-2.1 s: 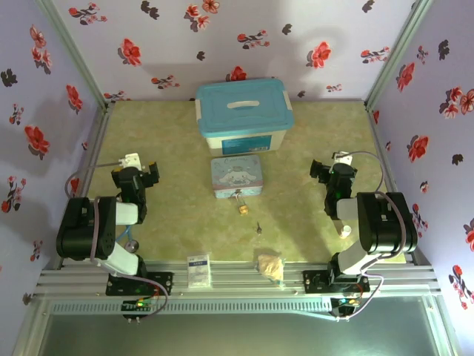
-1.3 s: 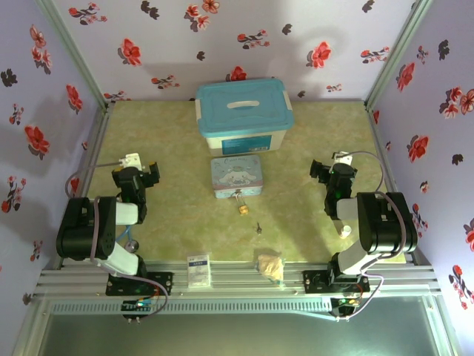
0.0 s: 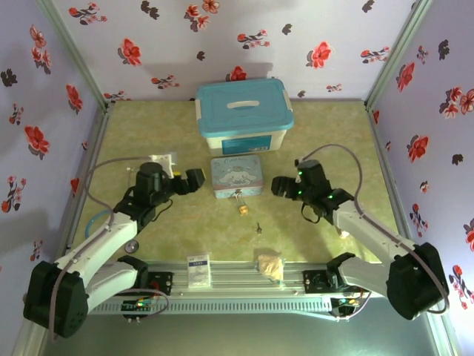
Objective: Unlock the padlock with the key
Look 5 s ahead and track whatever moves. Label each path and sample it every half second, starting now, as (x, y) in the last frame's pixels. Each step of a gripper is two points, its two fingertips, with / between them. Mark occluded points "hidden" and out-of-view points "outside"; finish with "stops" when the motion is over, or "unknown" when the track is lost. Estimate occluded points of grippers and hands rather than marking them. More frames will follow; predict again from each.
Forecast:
small metal key: (259, 228) hidden hidden hidden (258, 219) (248, 205) (246, 199) (243, 196) (240, 189) (238, 184) (238, 183)
robot's left gripper: (180, 174)/(202, 171) (204, 198)/(224, 197) (206, 201)/(227, 200) (206, 199)/(227, 198) (217, 198)/(232, 200) (230, 197)/(240, 198) (239, 193)/(245, 193) (243, 192)/(243, 192) (242, 186)/(242, 186) (239, 178)/(239, 178) (239, 177)/(239, 177)
robot's right gripper: (277, 183)/(297, 186) (257, 221)/(271, 219) (257, 230)/(267, 228) (256, 228)/(257, 228) (261, 223)/(261, 223) (251, 206)/(251, 206) (246, 201)/(246, 201) (244, 200)/(245, 200) (245, 194)/(255, 191) (240, 191)/(243, 189) (240, 187)/(241, 186)

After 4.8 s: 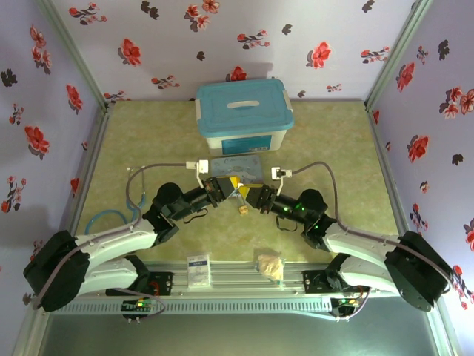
small metal key: (238, 184) (238, 182) (238, 183) (238, 183) (238, 183) (267, 194) (268, 196) (268, 202) (264, 208) (256, 212) (251, 209)
robot's left gripper: (239, 178)/(239, 178) (240, 177)/(240, 177) (239, 176)/(239, 176) (236, 177)/(236, 177) (225, 178)/(231, 178) (229, 202)/(239, 200) (235, 205)/(244, 204) (242, 205)/(247, 204) (245, 204)/(247, 204) (243, 203)/(245, 202) (242, 199)/(244, 198)
robot's right gripper: (241, 188)/(242, 187) (238, 185)/(238, 185) (239, 184)/(239, 184) (238, 184)/(238, 184) (244, 187)/(244, 187) (267, 194)/(268, 194) (270, 196)/(270, 196) (271, 200)/(271, 200) (264, 208)/(265, 208) (257, 215)/(257, 215) (252, 210)/(252, 210)

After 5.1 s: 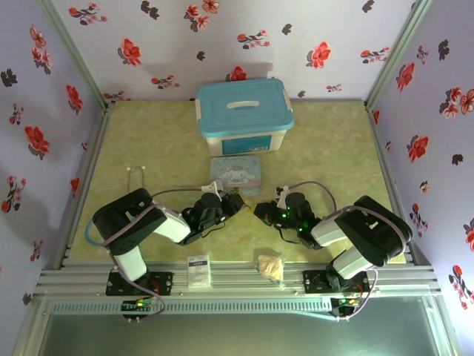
small metal key: (250, 208) (250, 211) (249, 210) (248, 209) (247, 208) (246, 205) (244, 198) (244, 194) (244, 188) stops
brass padlock: (239, 198) (239, 198) (239, 198) (239, 197) (238, 196) (238, 195) (236, 188) (237, 185) (237, 179) stops
light blue cartoon tin box: (236, 177) (235, 176) (234, 175) (234, 175) (233, 174) (233, 173) (233, 171) stops
robot's left gripper: (242, 199)/(244, 198) (242, 198)/(243, 197) (241, 198)/(243, 197) (241, 198)/(242, 197) (242, 196)/(243, 195) (241, 195)/(242, 194) (239, 188)/(240, 187) (240, 184)/(241, 183) (239, 179)/(240, 178) stops
robot's right gripper: (252, 209)/(252, 209) (251, 212)/(252, 212) (249, 212)/(249, 212) (249, 211)/(250, 211) (249, 209)/(249, 209) (248, 208)/(248, 208) (246, 200)/(246, 200) (245, 196)/(246, 196) (244, 190)/(244, 190) stops

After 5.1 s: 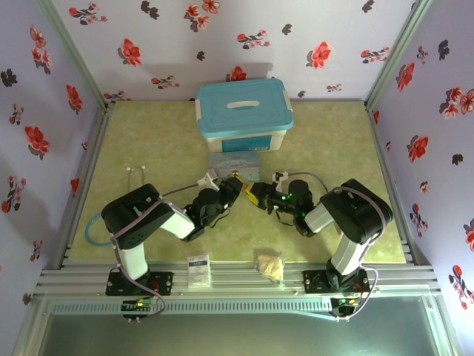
small metal key: (245, 186) (246, 196) (247, 202) (247, 203) (247, 204) (245, 204) (247, 205) (247, 204) hidden hidden hidden
brass padlock: (239, 180) (241, 189) (241, 195) (241, 196) stops
light blue cartoon tin box: (235, 168) (237, 172) (241, 177) (242, 177) (243, 178) (243, 179) (244, 179) stops
robot's left gripper: (243, 181)/(243, 179) (243, 189)/(244, 188) (243, 196)/(244, 195) (244, 197)/(245, 196) (244, 198)/(245, 197) stops
robot's right gripper: (246, 189)/(246, 192) (248, 197)/(251, 202) (251, 203)/(257, 202) (252, 211)/(257, 207) (248, 213)/(253, 209) (250, 212)/(250, 212) (251, 211)/(253, 210) (256, 208)/(261, 204) (251, 211)/(256, 206) (248, 209)/(254, 203) (251, 211)/(260, 203)

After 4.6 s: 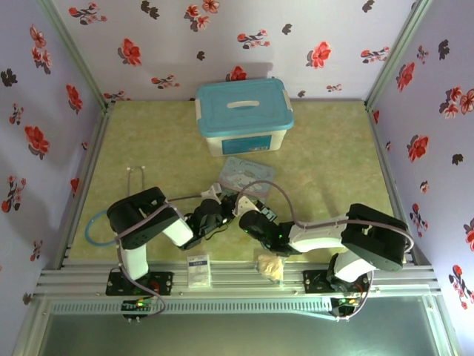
robot's right gripper: (249, 209)/(255, 203) (251, 212)/(260, 203) (254, 222)/(263, 212) (244, 212)/(252, 204) (247, 209)/(249, 206) (248, 210)/(250, 207) (250, 210)/(252, 209) (253, 211)/(258, 207) (251, 211)/(257, 205) (252, 209)/(254, 206) (250, 209)/(251, 209)

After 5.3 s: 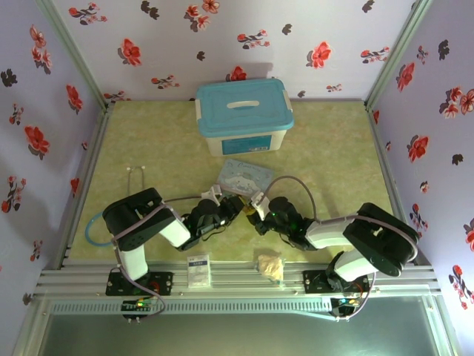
small metal key: (246, 206) (245, 213) (244, 220) (231, 222) hidden hidden hidden hidden hidden (231, 222) (231, 222)
brass padlock: (240, 200) (238, 206) (237, 211) (231, 211) hidden hidden hidden hidden hidden (232, 211) (232, 211)
robot's left gripper: (245, 203)/(246, 202) (244, 207)/(245, 206) (242, 208)/(244, 207) (230, 210)/(234, 210) (223, 216)/(229, 216) (220, 216)/(225, 217) (227, 215)/(232, 217) (231, 213)/(237, 216) (236, 214)/(243, 218) (206, 186)/(231, 189) (199, 175)/(223, 175)
robot's right gripper: (249, 212)/(250, 211) (250, 211)/(258, 206) (258, 204)/(267, 200) (261, 204)/(270, 200) (262, 205)/(270, 202) (262, 206)/(270, 203) (262, 206)/(270, 203) (262, 205)/(269, 203) (262, 205)/(270, 202) (253, 203)/(271, 200) (238, 209)/(254, 205)

